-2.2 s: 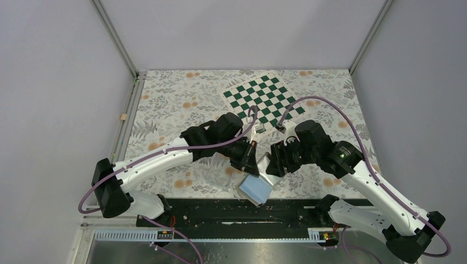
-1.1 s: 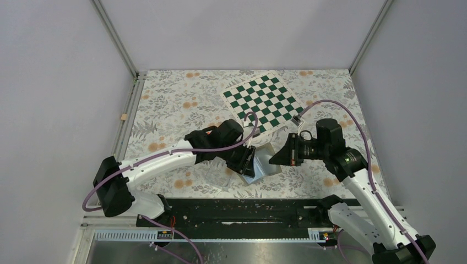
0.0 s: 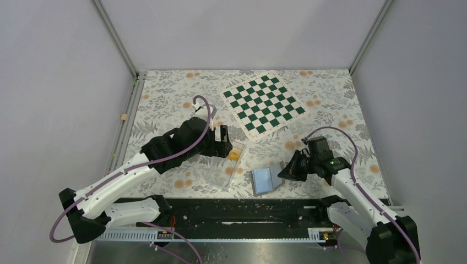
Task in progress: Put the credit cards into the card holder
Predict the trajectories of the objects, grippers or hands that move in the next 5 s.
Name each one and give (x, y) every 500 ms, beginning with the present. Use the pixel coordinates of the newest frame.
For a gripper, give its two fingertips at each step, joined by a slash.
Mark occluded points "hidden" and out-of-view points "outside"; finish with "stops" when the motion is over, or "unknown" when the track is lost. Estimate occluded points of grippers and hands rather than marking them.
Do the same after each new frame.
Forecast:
blue and grey card holder: (266, 179) (269, 183) (269, 184) (263, 183) (258, 183) stops
clear plastic box: (223, 163) (223, 163) (223, 163) (223, 163) (223, 163) (223, 163) (223, 163) (223, 163) (223, 163) (221, 163) (214, 154)
robot's left gripper: (211, 143)/(231, 146) (212, 143)/(233, 147) (218, 147)/(238, 149) (219, 150)/(239, 152) (218, 150)/(238, 152) (218, 152)/(237, 154) (217, 152)/(236, 153) (217, 157)/(235, 156) (211, 153)/(229, 151) stops
robot's right gripper: (279, 175)/(279, 175) (280, 177)/(294, 186) (282, 179)/(282, 179) (277, 173)/(281, 174) (277, 173)/(277, 173) (259, 183)/(259, 183) (257, 182)/(257, 182) (250, 168)/(251, 169) (236, 136)/(250, 135) (238, 148)/(247, 145) (239, 149)/(240, 149)

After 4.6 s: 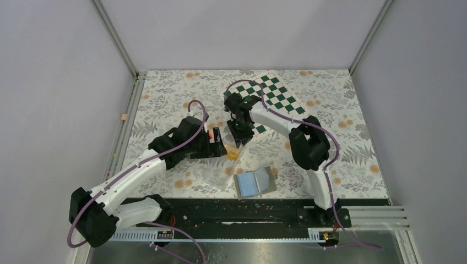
clear plastic box: (221, 163) (214, 156) (208, 165) (201, 170) stops
orange credit card: (231, 152) (229, 151) (223, 161) (216, 166) stops
robot's left gripper: (208, 154)/(226, 152) (209, 156)/(227, 154) (207, 156)/(220, 153) (206, 164)/(217, 161) (208, 170)/(216, 168) (211, 169)/(217, 167) (213, 169)/(213, 169) (213, 170)/(213, 170) (213, 168)/(214, 168) (215, 166)/(215, 166) (220, 165)/(222, 165)
robot's right gripper: (238, 147)/(242, 145) (240, 152)/(241, 151) (231, 165)/(234, 164) (223, 171)/(227, 171) (223, 165)/(227, 165) (225, 167)/(225, 167) stops

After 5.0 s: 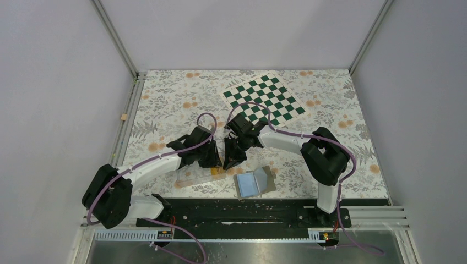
orange credit card: (216, 166) (217, 159) (224, 154) (233, 149) (241, 146) (250, 154) (258, 171) (257, 169) (258, 170) stops
robot's left gripper: (220, 165)/(222, 165) (218, 164)/(218, 164) (218, 141)/(219, 141) (238, 147)/(238, 147) (238, 146)/(238, 146) (237, 150)/(242, 151) (238, 183)/(247, 182) (231, 183)/(239, 182) (229, 188)/(236, 187) (233, 189)/(234, 189) (234, 189)/(234, 189)
robot's right gripper: (224, 168)/(225, 168) (223, 167)/(228, 168) (234, 153)/(246, 154) (240, 159)/(244, 159) (239, 152)/(239, 152) (250, 158)/(250, 158) (260, 179)/(260, 179) (257, 173)/(257, 173) (259, 174)/(259, 174) (258, 177)/(258, 177) (257, 177)/(257, 177)

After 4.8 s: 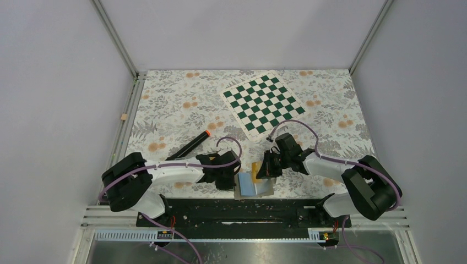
blue and grey card holder: (254, 185) (255, 185) (257, 186) (258, 187) (259, 187) (260, 187) (261, 187) (263, 187) (264, 187) (264, 188) (262, 191)
orange credit card: (257, 173) (258, 174) (259, 175) (260, 176) (261, 182) (262, 186) (262, 187) (263, 186) (264, 186) (261, 187) (255, 189)
robot's left gripper: (234, 189)/(234, 189) (237, 189)/(238, 189) (238, 189)/(239, 189) (238, 190)/(239, 189) (239, 190)/(239, 190) (239, 190)/(240, 190) (241, 190)/(241, 190) stops
robot's right gripper: (256, 177)/(256, 177) (260, 179)/(260, 179) (261, 180)/(261, 180) (259, 181)/(259, 181) (260, 189)/(260, 189) (261, 191)/(261, 191) (263, 193)/(263, 193) (259, 193)/(259, 193) (259, 188)/(266, 190) (259, 189)/(266, 190) (259, 195)/(260, 195)

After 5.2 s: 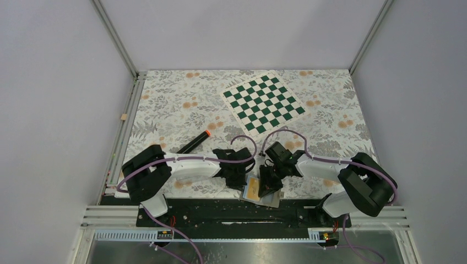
robot's left gripper: (242, 189)/(242, 189) (233, 188)/(238, 189) (233, 184)/(241, 184) (238, 186)/(247, 186) (241, 186)/(246, 186) (242, 186)/(249, 186) (244, 187)/(247, 187) (249, 183)/(250, 183) (257, 189)/(265, 189) (264, 188)/(275, 189) (276, 199)/(287, 199)
robot's right gripper: (259, 195)/(260, 195) (257, 189)/(261, 189) (267, 191)/(268, 191) (267, 190)/(267, 190) (261, 185)/(261, 185) (257, 189)/(257, 189) (256, 189)/(256, 189) (262, 185)/(262, 185) (275, 179)/(275, 179) (279, 180)/(279, 180) (286, 176)/(286, 176)

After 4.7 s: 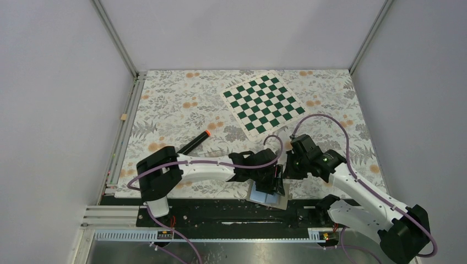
robot's left gripper: (274, 193)/(284, 194) (277, 197)/(285, 197) (273, 183)/(279, 181) (261, 182)/(270, 178) (256, 178)/(267, 176) (225, 164)/(235, 161) (200, 170)/(208, 166) (206, 169)/(211, 167) (212, 168)/(213, 168) stops
robot's right gripper: (283, 176)/(283, 176) (286, 176)/(286, 176) (278, 178)/(278, 178) (275, 186)/(275, 186) (274, 183)/(274, 183) (264, 177)/(264, 177) (231, 164)/(238, 165) (224, 168)/(227, 168) stops

